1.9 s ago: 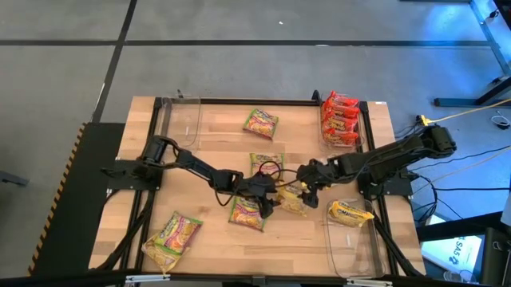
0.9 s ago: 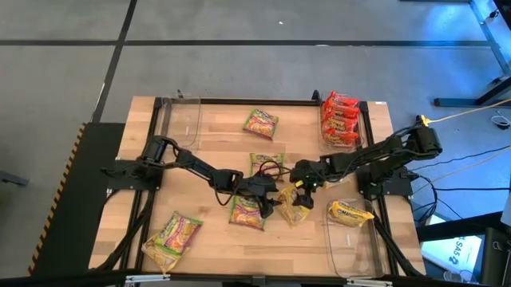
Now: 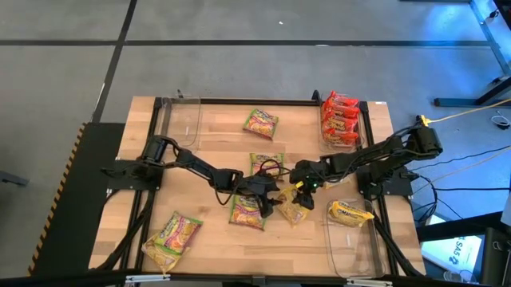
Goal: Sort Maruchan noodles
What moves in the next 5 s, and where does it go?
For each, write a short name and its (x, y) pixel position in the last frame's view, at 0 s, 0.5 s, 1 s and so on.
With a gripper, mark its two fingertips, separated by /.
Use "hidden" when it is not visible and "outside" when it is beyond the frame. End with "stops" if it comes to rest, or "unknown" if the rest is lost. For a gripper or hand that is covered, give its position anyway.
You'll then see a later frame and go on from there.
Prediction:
yellow noodle packet: (292, 205) (291, 204) (290, 203) (290, 200) (290, 194) stops
robot's left gripper: (280, 191)/(282, 203) (280, 191)/(282, 203) (272, 188)/(275, 201) (272, 188)/(274, 201) (272, 188)/(274, 201) (272, 188)/(274, 201) (274, 183)/(277, 196) (286, 185)/(289, 199) (285, 183)/(289, 197) stops
robot's right gripper: (292, 202)/(293, 194) (292, 199)/(292, 195) (291, 197)/(291, 195) (290, 193)/(290, 191) (291, 188)/(291, 188) (294, 188)/(294, 188) (297, 186)/(297, 186) (305, 178)/(309, 166) (303, 179)/(308, 164) (298, 186)/(304, 173) (291, 193)/(297, 181)

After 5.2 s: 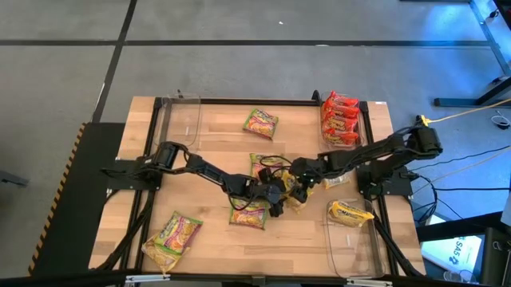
yellow noodle packet: (294, 192) (295, 190) (296, 187) (318, 201) (340, 214) (345, 217) stops
robot's left gripper: (282, 184)/(286, 198) (282, 185)/(286, 200) (277, 206)/(279, 223) (274, 221)/(273, 238) (276, 221)/(276, 239) stops
robot's right gripper: (290, 196)/(295, 183) (290, 193)/(291, 189) (295, 195)/(295, 190) (332, 226)/(331, 220) (351, 230)/(349, 224) (354, 229)/(353, 223) (350, 228)/(349, 222) (347, 225)/(347, 219) (345, 224)/(344, 218) (342, 223)/(342, 213) (346, 225)/(345, 212)

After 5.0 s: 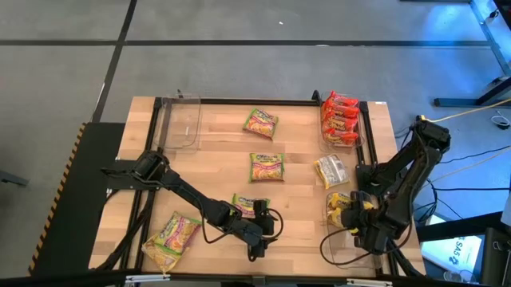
yellow noodle packet with white back: (331, 171) (331, 171) (331, 171) (331, 171) (331, 171) (331, 171) (331, 171) (327, 173) (314, 178) (303, 186) (303, 184)
robot's left gripper: (278, 221)/(277, 239) (278, 221)/(278, 239) (278, 221)/(278, 239) (263, 214)/(264, 231) (211, 222)/(219, 237) (215, 210)/(223, 226) (236, 204)/(241, 220) (243, 200)/(248, 216) stops
robot's right gripper: (346, 225)/(345, 212) (351, 223)/(351, 213) (349, 223)/(350, 209) (355, 226)/(356, 208) (321, 210)/(324, 192) (320, 166)/(330, 153) (336, 160)/(343, 150) (334, 163)/(336, 160) (309, 169)/(311, 166) (299, 179)/(300, 176) (301, 199)/(301, 189)

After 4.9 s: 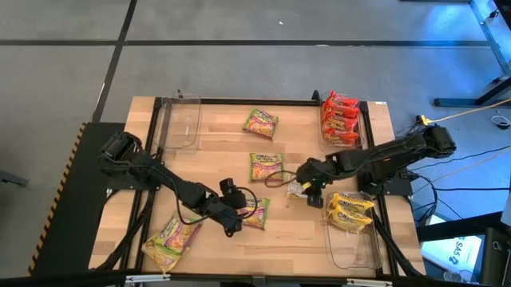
yellow noodle packet with white back: (303, 185) (303, 182) (303, 179) (303, 176) (300, 182) (296, 189) (286, 203) (281, 206) (279, 205) (281, 196) (275, 191)
robot's left gripper: (245, 197)/(248, 213) (246, 196)/(249, 213) (246, 196)/(249, 212) (246, 196)/(249, 212) (246, 196)/(249, 212) (253, 196)/(256, 212) (270, 193)/(271, 211) (276, 195)/(275, 213) (276, 201)/(276, 211) (273, 191)/(274, 199) (272, 188)/(274, 196)
robot's right gripper: (302, 194)/(302, 187) (300, 199)/(300, 182) (300, 192)/(299, 178) (300, 185)/(299, 182) (296, 185)/(296, 185) (296, 192)/(296, 192) (288, 203)/(288, 203) (283, 207)/(283, 207) (280, 204)/(280, 203) (286, 208)/(284, 190) (278, 199)/(279, 180)

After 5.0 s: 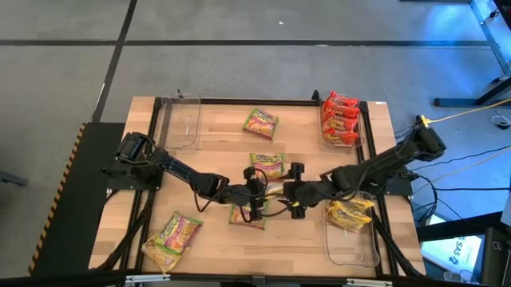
yellow noodle packet with white back: (275, 191) (273, 195) (278, 203) (313, 218) (337, 225) (347, 224) stops
robot's left gripper: (272, 188)/(274, 196) (272, 190)/(273, 200) (263, 201)/(265, 214) (258, 220)/(259, 234) (260, 218)/(261, 232) (260, 216)/(262, 229) (261, 213)/(263, 227) (261, 213)/(263, 226) (251, 211)/(253, 224) (190, 247)/(198, 255) (167, 255)/(178, 261)
robot's right gripper: (278, 199)/(279, 180) (278, 195)/(278, 187) (283, 202)/(283, 196) (316, 221)/(315, 215) (341, 232)/(341, 226) (352, 230)/(352, 224) (347, 228)/(348, 223) (355, 235)/(356, 222) (326, 225)/(326, 209) (296, 213)/(298, 199) (294, 215)/(295, 201)

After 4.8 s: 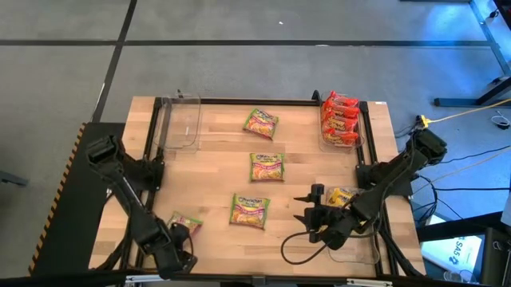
yellow noodle packet: hidden hidden (164, 250) (166, 250) (168, 250) (188, 247) (215, 240) (229, 236) (227, 238) (225, 240) (228, 243)
pink and green noodle packet: (178, 233) (181, 228) (188, 217) (188, 216) (187, 216) (190, 214) (197, 209) stops
pink and green noodle packet: (249, 211) (249, 211) (249, 211) (249, 211) (249, 211) (249, 211) (250, 211) (250, 208) (247, 202) (243, 197) (243, 196)
robot's left gripper: (172, 259)/(182, 265) (168, 239)/(178, 245) (185, 217)/(193, 225) (165, 241)/(176, 249) (156, 251)/(165, 259) (177, 254)/(184, 265) (217, 237)/(221, 248) (223, 234)/(226, 247) (225, 233)/(228, 246) (218, 242)/(219, 255) (215, 245)/(217, 257)
robot's right gripper: (294, 215)/(295, 201) (293, 216)/(294, 201) (294, 216)/(294, 201) (294, 216)/(294, 201) (295, 219)/(295, 205) (295, 219)/(295, 205) (286, 224)/(285, 210) (264, 225)/(261, 212) (262, 190)/(263, 177) (257, 229)/(256, 215) (247, 229)/(249, 215)

